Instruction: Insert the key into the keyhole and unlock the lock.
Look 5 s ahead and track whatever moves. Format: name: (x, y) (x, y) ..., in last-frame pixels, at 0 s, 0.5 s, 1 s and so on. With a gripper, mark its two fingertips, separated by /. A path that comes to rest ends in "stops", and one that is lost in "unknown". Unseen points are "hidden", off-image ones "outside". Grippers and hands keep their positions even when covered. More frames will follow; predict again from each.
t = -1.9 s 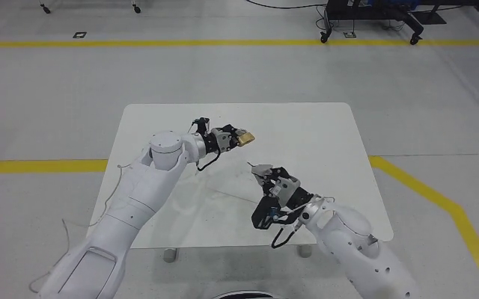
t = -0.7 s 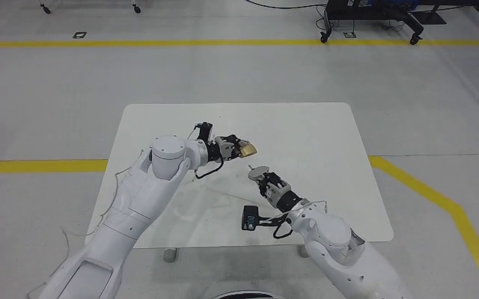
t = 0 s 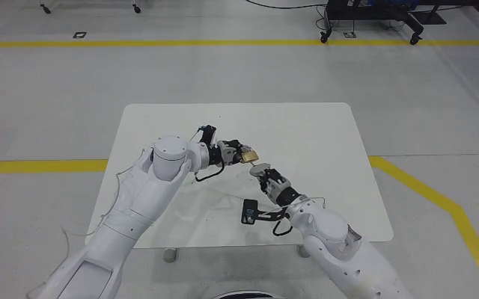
small silver key: (254, 166) (255, 165) (255, 166) (258, 163) (261, 161) (263, 158) (263, 159) (262, 159) (260, 160) (258, 161) (255, 162)
right gripper: (254, 165)/(254, 167) (255, 164)/(255, 167) (254, 164)/(254, 167) (258, 162)/(258, 165) (260, 159)/(260, 162) (262, 158)/(262, 161) (262, 158)/(262, 161) (261, 158)/(261, 161) (260, 158)/(260, 161) (258, 160)/(258, 163) (255, 161)/(255, 164)

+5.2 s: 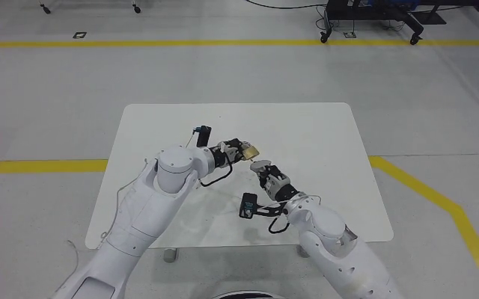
brass padlock: (249, 150) (245, 147) (242, 143) (240, 143) (238, 145) stops
small silver key: (254, 162) (259, 161) (264, 160) (262, 161) (254, 163) (247, 165) (244, 165) (246, 164) (247, 161) stops
left gripper: (249, 145)/(247, 150) (245, 142)/(243, 147) (242, 139)/(240, 144) stops
right gripper: (254, 161)/(254, 164) (259, 161)/(259, 163) (264, 160)/(263, 162) (261, 160)/(261, 163) (254, 162)/(253, 165) (247, 164)/(247, 167) (244, 164)/(245, 167) (246, 163)/(247, 165) (247, 160)/(248, 163) (248, 158)/(248, 161) (249, 156)/(249, 159)

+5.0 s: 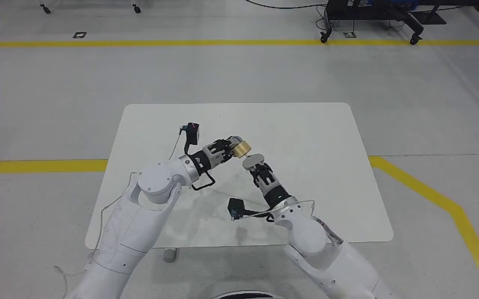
right gripper: (249, 156)/(249, 159) (249, 156)/(249, 159) (248, 156)/(248, 159) (247, 155)/(247, 158) (250, 155)/(250, 158) (253, 156)/(253, 160) (256, 164)/(256, 167) (251, 173)/(250, 176) (244, 177)/(243, 179) (241, 175)/(241, 177) (240, 174)/(240, 176)

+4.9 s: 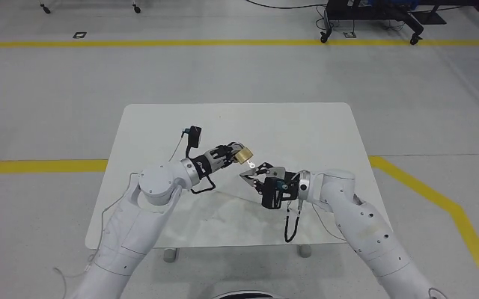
brass padlock: (240, 152) (239, 151) (242, 153) (241, 151) (241, 148) (239, 136) (251, 141) (254, 144) (255, 146) (256, 147) (257, 149)
small silver key: (250, 164) (248, 160) (250, 163) (250, 159) (251, 155) (249, 144) (260, 149) (263, 152) (264, 154) (265, 155) (270, 155)
left gripper: (242, 146)/(239, 151) (240, 145)/(239, 150) (242, 147)/(241, 152) (242, 144)/(241, 149) (242, 142)/(240, 147) (239, 130)/(239, 135) (250, 134)/(250, 140) (253, 137)/(253, 142) (254, 139)/(254, 144) stops
right gripper: (239, 174)/(239, 176) (242, 176)/(242, 176) (248, 174)/(248, 175) (256, 161)/(250, 179) (264, 148)/(252, 184) (268, 144)/(254, 187) (264, 149)/(253, 183) (263, 152)/(256, 175) (263, 154)/(259, 166) (264, 155)/(263, 158) (270, 155)/(269, 156)

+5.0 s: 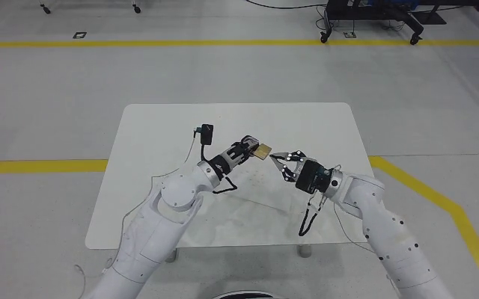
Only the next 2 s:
brass padlock: (257, 149) (257, 148) (251, 159) (246, 170) (242, 176)
small silver key: (270, 155) (269, 155) (262, 166) (255, 177) (251, 183)
left gripper: (257, 141)/(255, 146) (254, 139)/(254, 144) (250, 152)/(249, 157) (246, 165)/(244, 170) (244, 173)/(241, 178)
right gripper: (270, 155)/(269, 156) (269, 153)/(268, 158) (280, 146)/(271, 165) (291, 139)/(275, 172) (298, 135)/(277, 176)

